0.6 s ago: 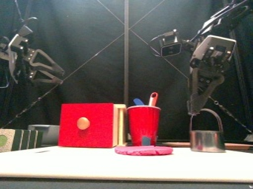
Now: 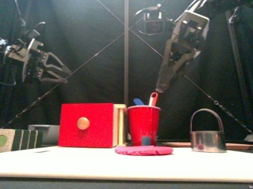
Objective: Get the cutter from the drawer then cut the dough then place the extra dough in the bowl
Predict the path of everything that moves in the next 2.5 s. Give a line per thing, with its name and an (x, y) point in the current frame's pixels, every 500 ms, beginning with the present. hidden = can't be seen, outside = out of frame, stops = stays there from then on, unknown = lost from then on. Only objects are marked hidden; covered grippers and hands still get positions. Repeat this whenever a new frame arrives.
robot's left gripper: (57, 74) (78, 73) (98, 93) (107, 108) (104, 112) (104, 113)
robot's right gripper: (165, 73) (124, 72) (94, 95) (80, 112) (80, 114) (81, 116)

